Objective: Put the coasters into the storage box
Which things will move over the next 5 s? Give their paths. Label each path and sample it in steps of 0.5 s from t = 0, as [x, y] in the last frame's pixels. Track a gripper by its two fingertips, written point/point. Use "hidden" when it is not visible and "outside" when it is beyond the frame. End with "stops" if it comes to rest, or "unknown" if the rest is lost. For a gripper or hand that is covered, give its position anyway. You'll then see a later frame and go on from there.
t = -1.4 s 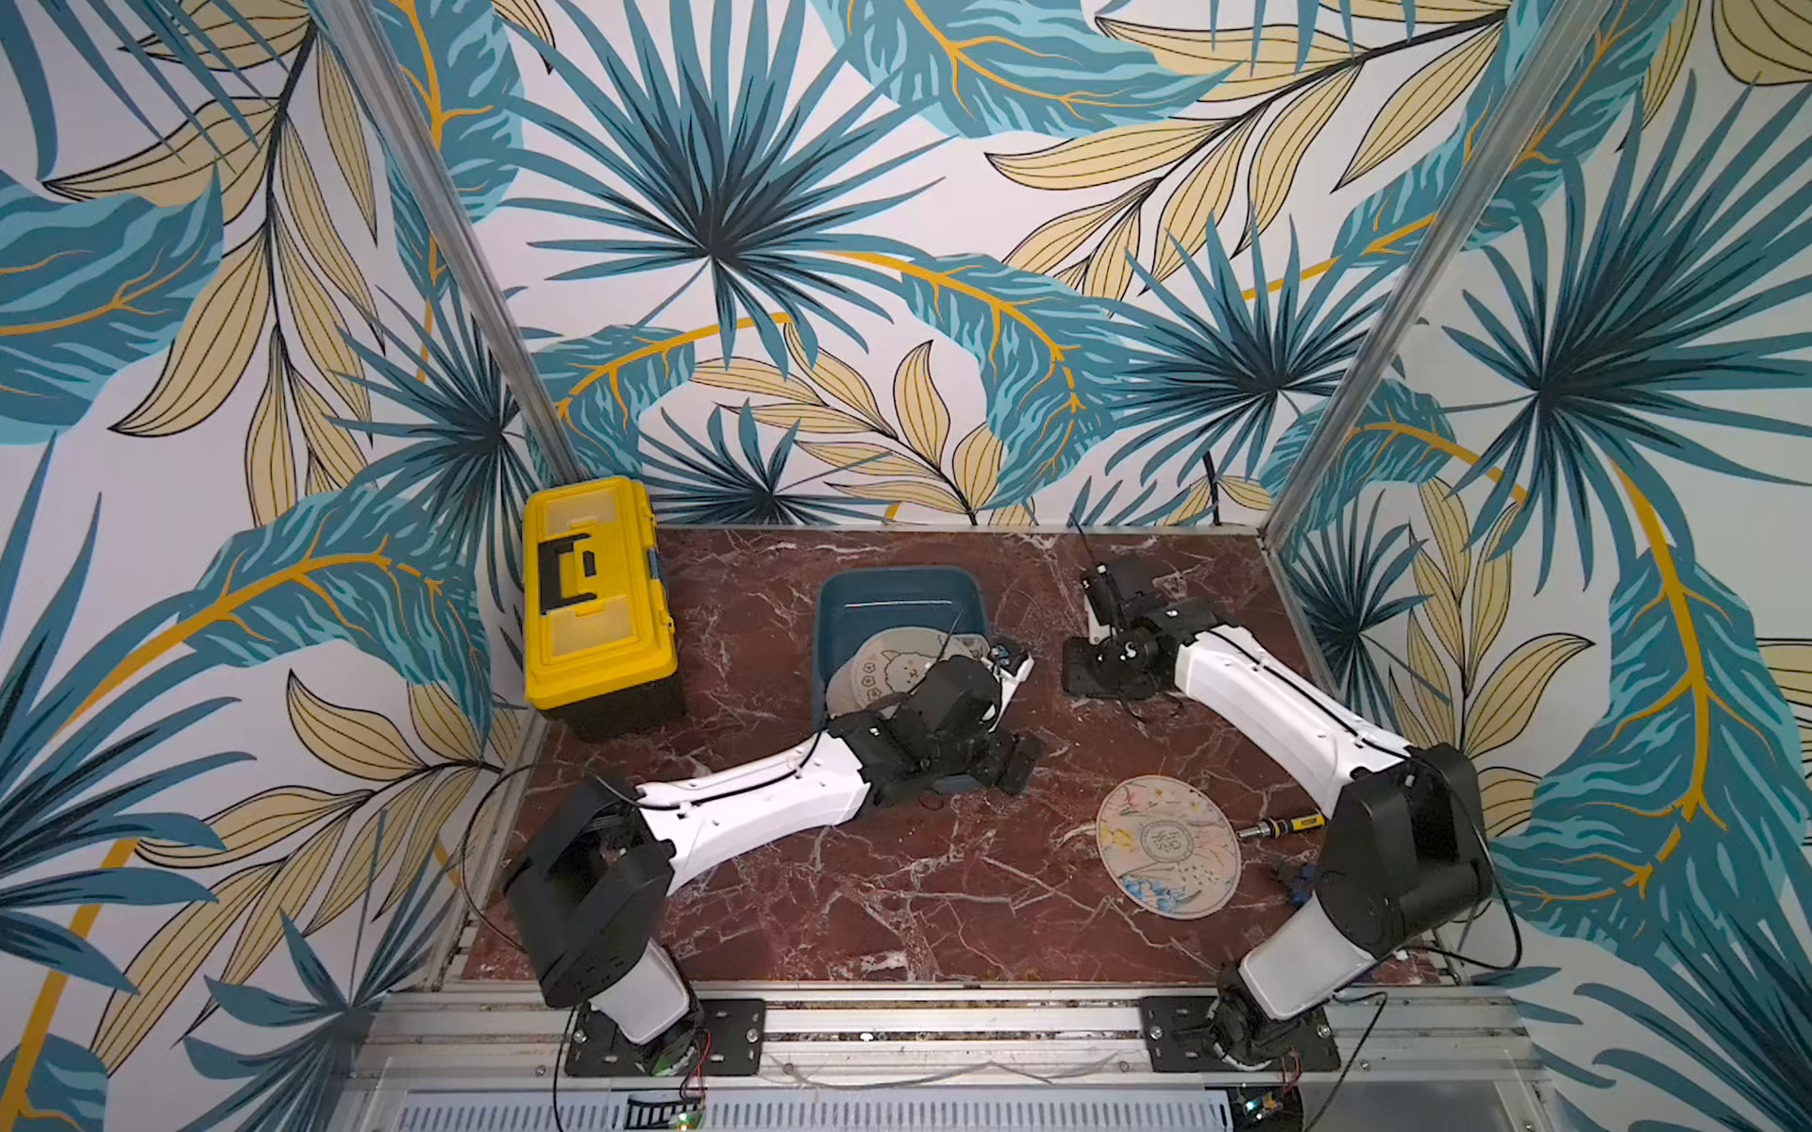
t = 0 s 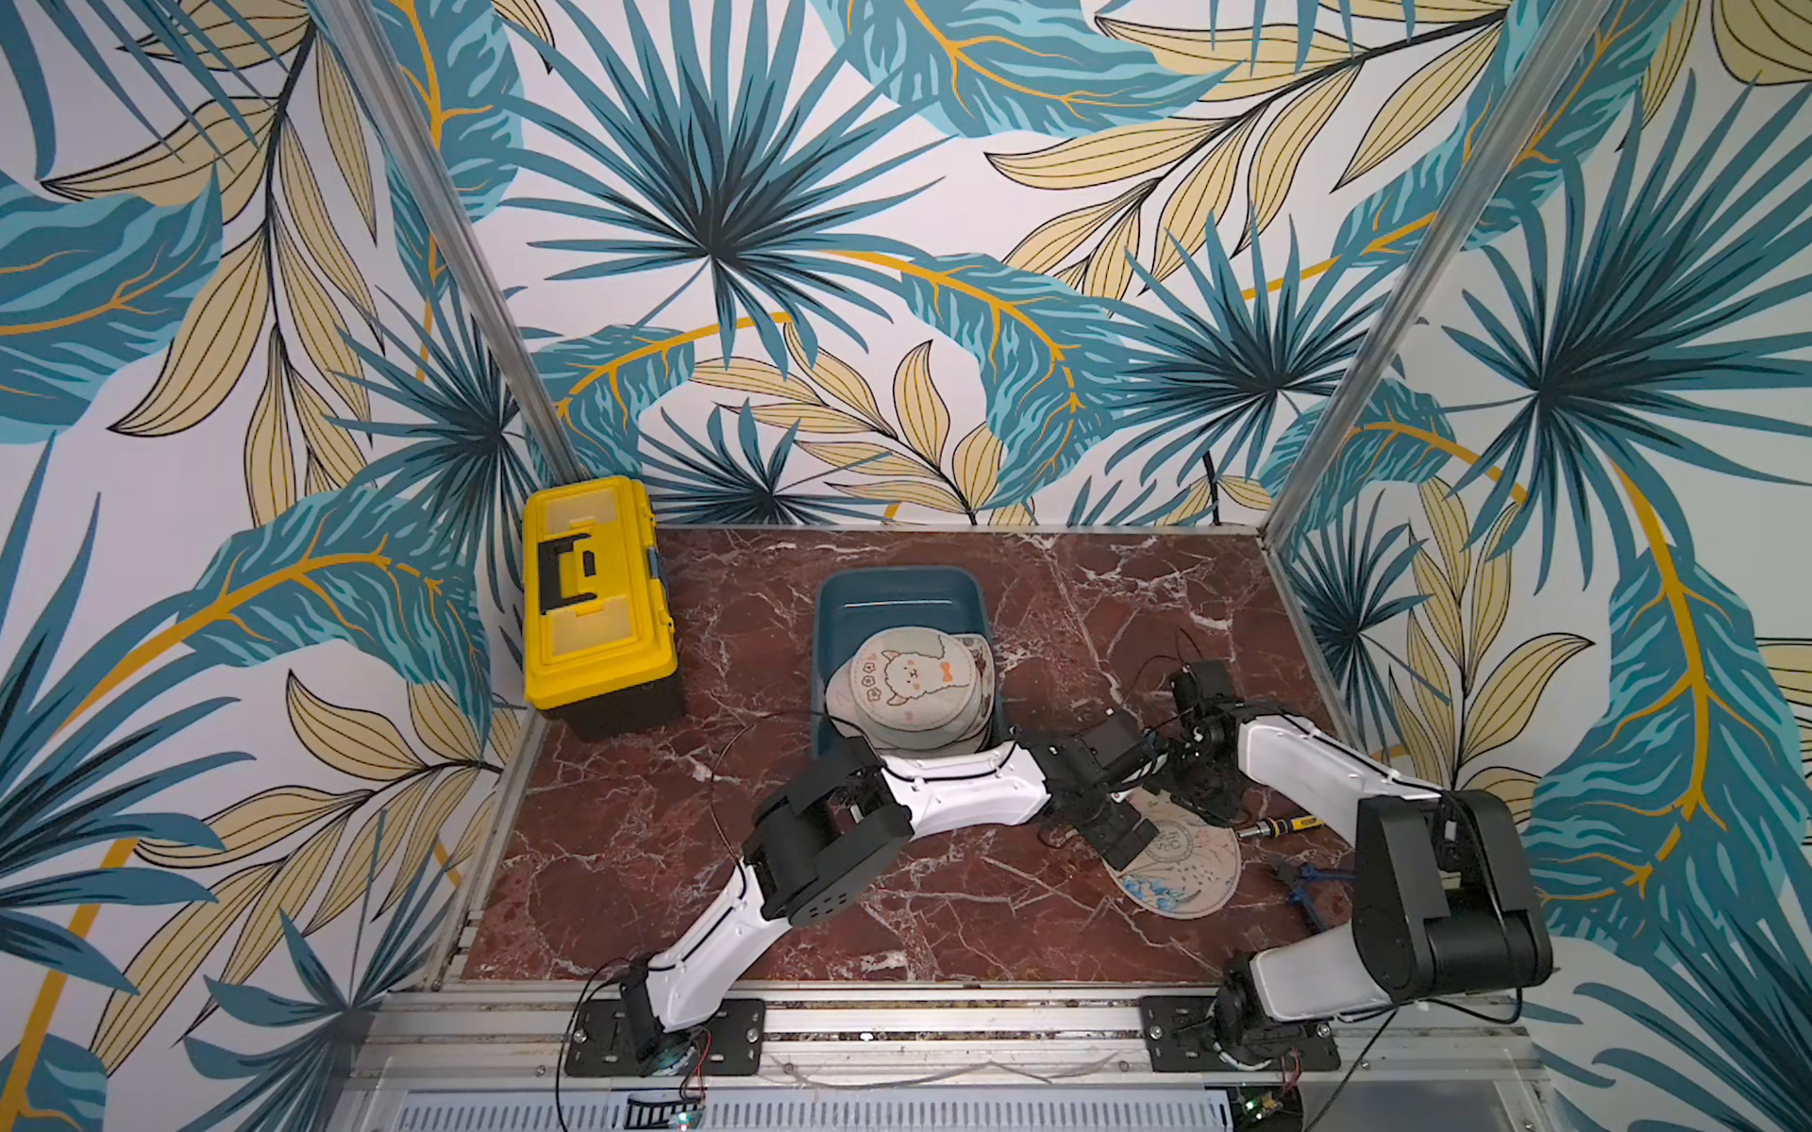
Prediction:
right gripper: [1167, 764]/[1183, 753] [1175, 773]/[1192, 761] [1180, 774]/[1197, 763] [1187, 778]/[1204, 766] [1200, 788]/[1217, 777] [1201, 792]/[1218, 781] [1203, 792]/[1220, 781] [1203, 792]/[1220, 781] [1203, 792]/[1220, 781] [1208, 787]/[1225, 776] [1217, 750]/[1236, 739]

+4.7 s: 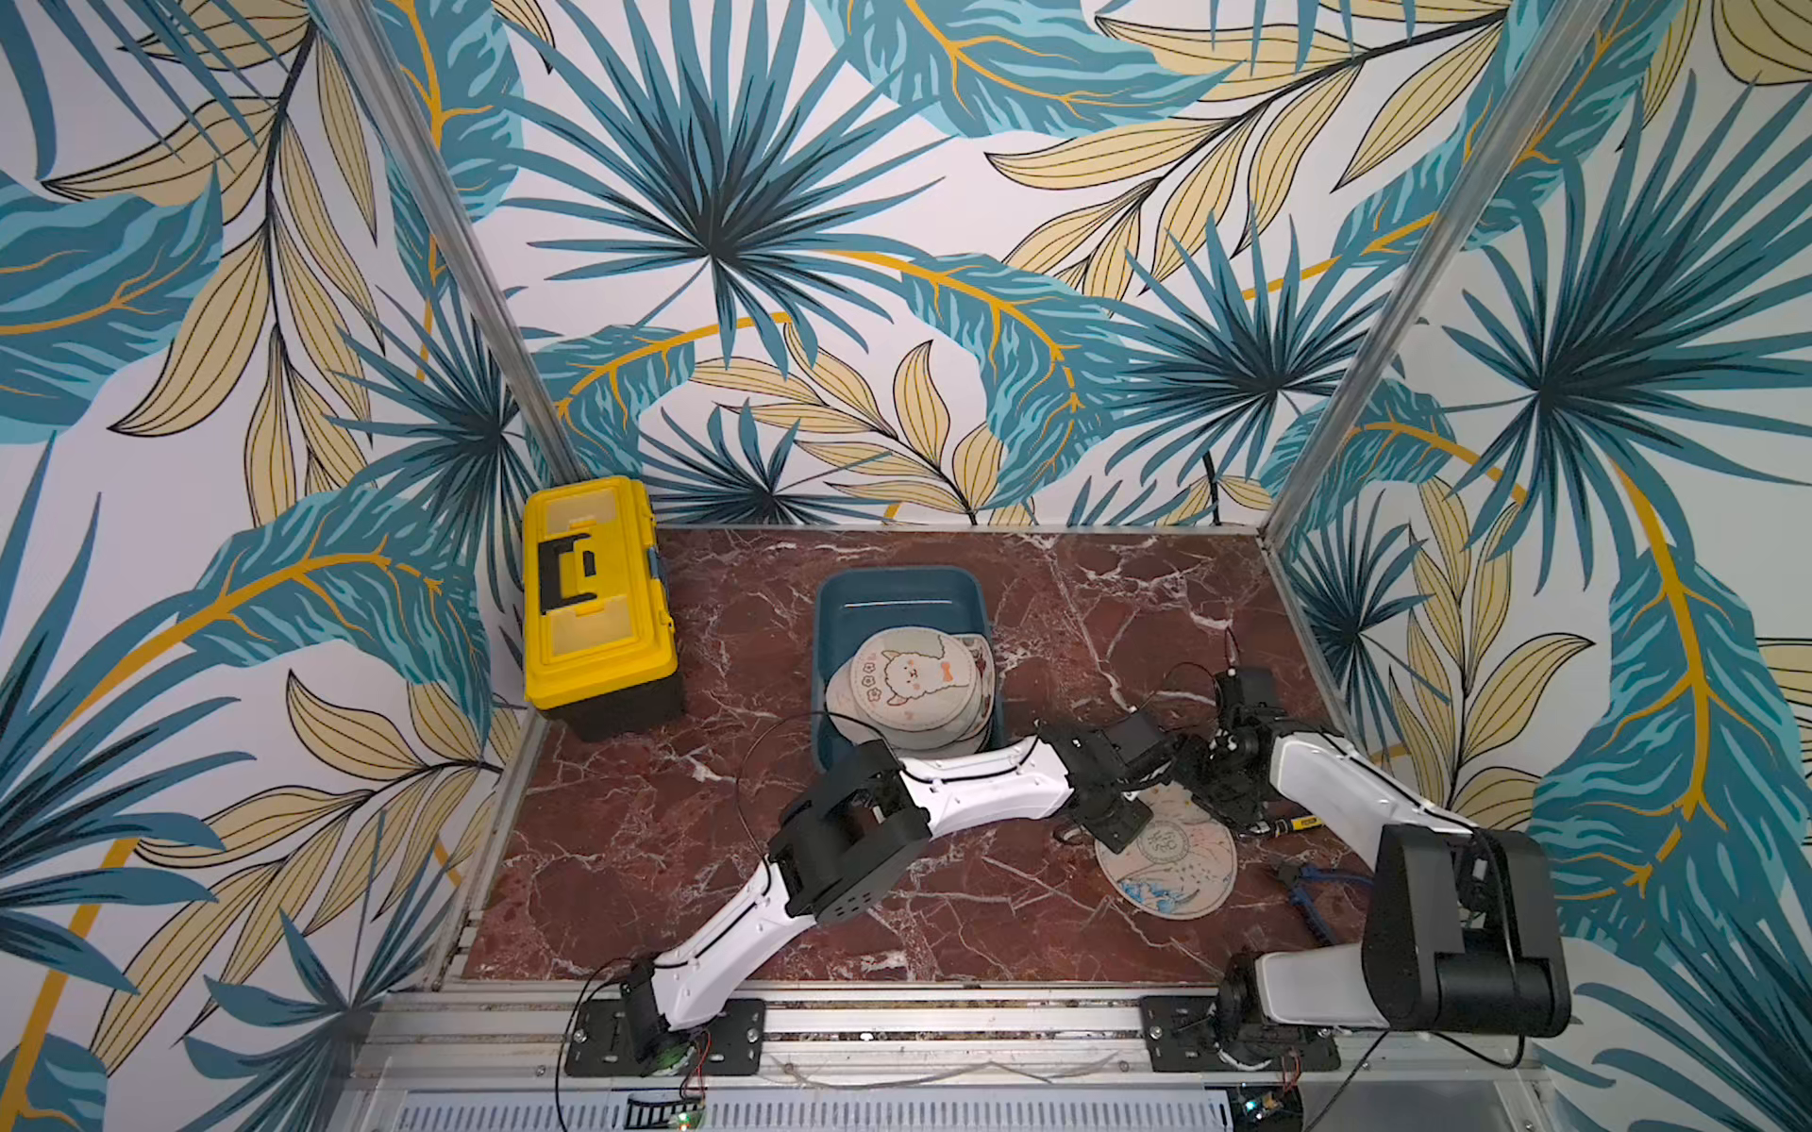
round coaster with colorful doodles: [1167, 846] [1135, 846] [1112, 801] [1041, 682] [954, 618] [938, 638] [915, 674] stops
left gripper: [1167, 784]/[1161, 775] [1144, 778]/[1138, 773] [1130, 737]/[1124, 732] [1059, 634]/[1053, 629] [952, 560]/[946, 557] [928, 579]/[922, 573] [911, 615]/[900, 609] [909, 625]/[893, 617] [892, 618]/[872, 610] [780, 615]/[759, 612] [688, 635]/[665, 635]
right gripper: [1212, 784]/[1229, 773] [1220, 727]/[1240, 716] [1220, 714]/[1240, 704] [1210, 681]/[1230, 672] [1164, 616]/[1183, 607] [1140, 600]/[1160, 591] [1136, 600]/[1156, 591] [1135, 600]/[1155, 591] [1138, 615]/[1158, 606] [1144, 636]/[1164, 632] [1171, 651]/[1193, 651]

